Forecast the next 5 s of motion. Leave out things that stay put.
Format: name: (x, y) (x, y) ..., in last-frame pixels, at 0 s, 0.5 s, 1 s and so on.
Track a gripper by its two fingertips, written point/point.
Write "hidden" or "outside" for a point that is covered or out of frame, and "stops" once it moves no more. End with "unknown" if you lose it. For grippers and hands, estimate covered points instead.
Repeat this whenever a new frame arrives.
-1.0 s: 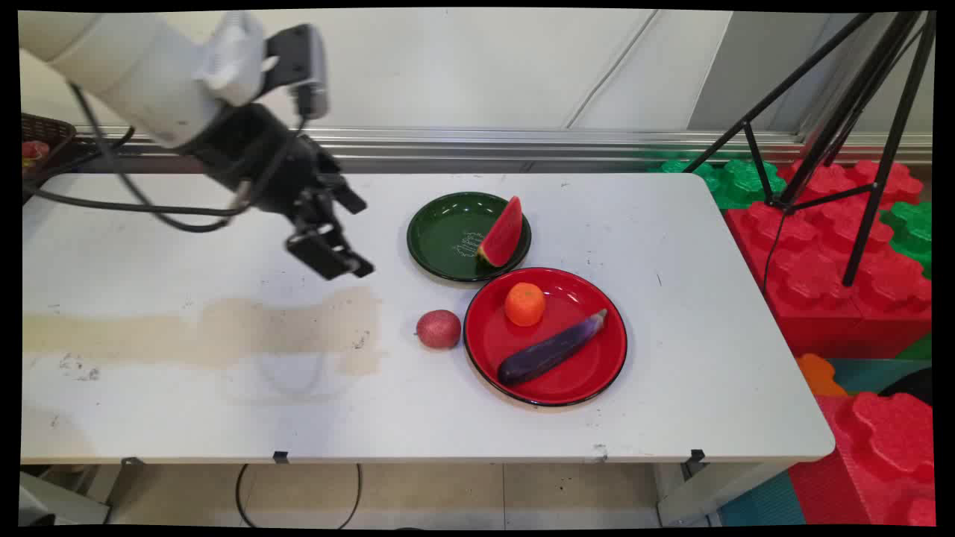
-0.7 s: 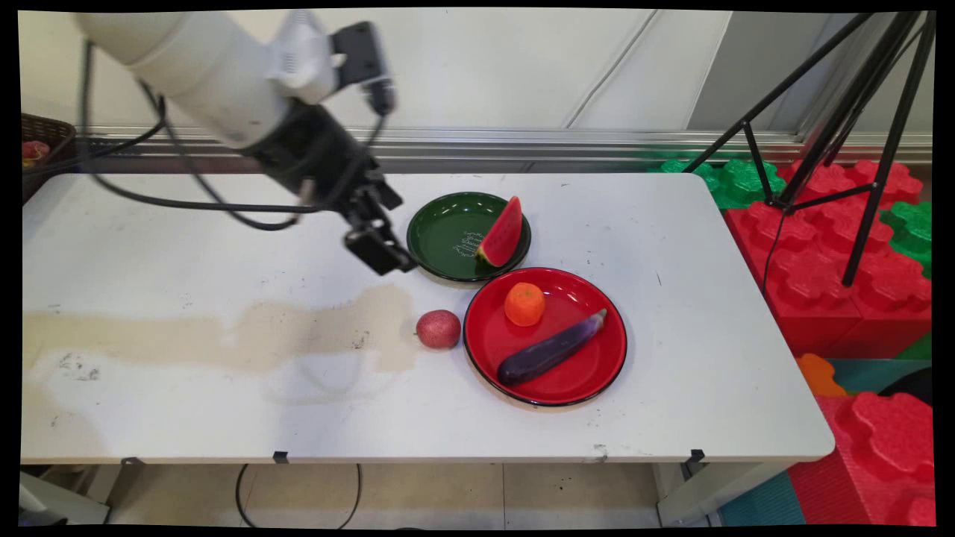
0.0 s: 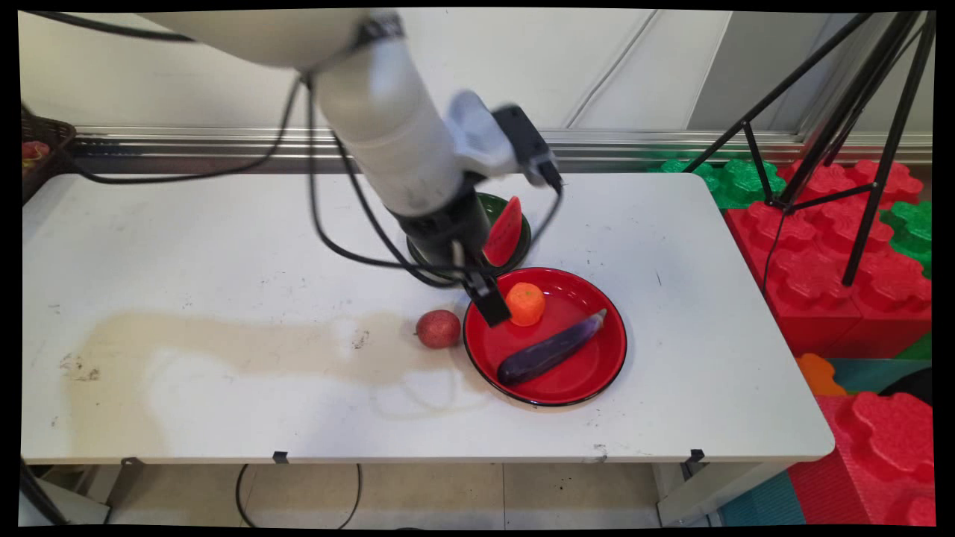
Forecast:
purple eggplant: (551, 351) (551, 351) (551, 351) (552, 351) (553, 350) (548, 327) (523, 276) (463, 226) (385, 199) (337, 198) (323, 212)
black robot gripper: (501, 321)/(485, 260) (535, 355)/(516, 298) (554, 373)/(533, 322) (559, 373)/(542, 333) (564, 371)/(549, 339) (558, 350)/(543, 317) (533, 297)/(519, 265) (472, 241)/(461, 213) (395, 211)/(384, 185) (349, 209)/(339, 183) (336, 224)/(327, 198)

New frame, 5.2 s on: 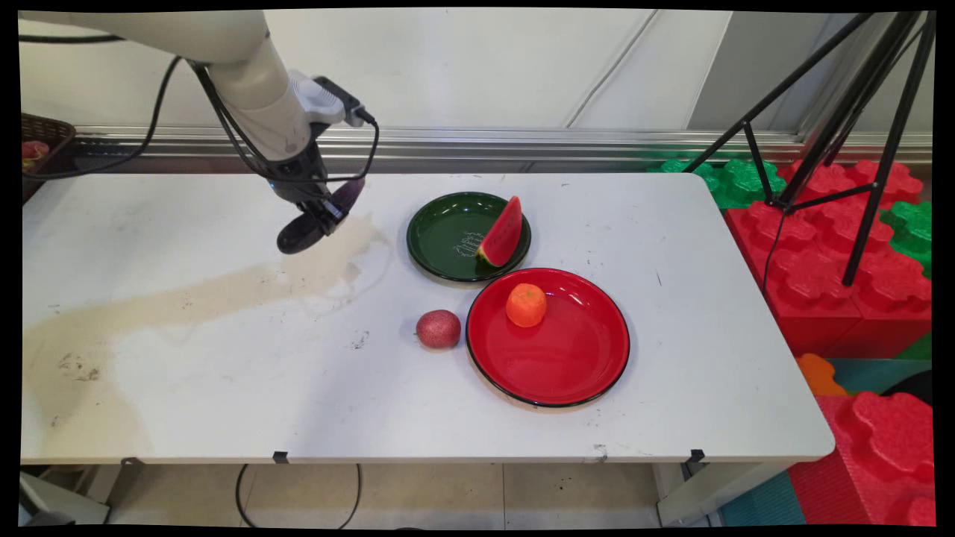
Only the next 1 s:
purple eggplant: (319, 218) (332, 232) (345, 247)
black robot gripper: (333, 230)/(324, 204) (344, 244)/(334, 219) (355, 259)/(345, 234)

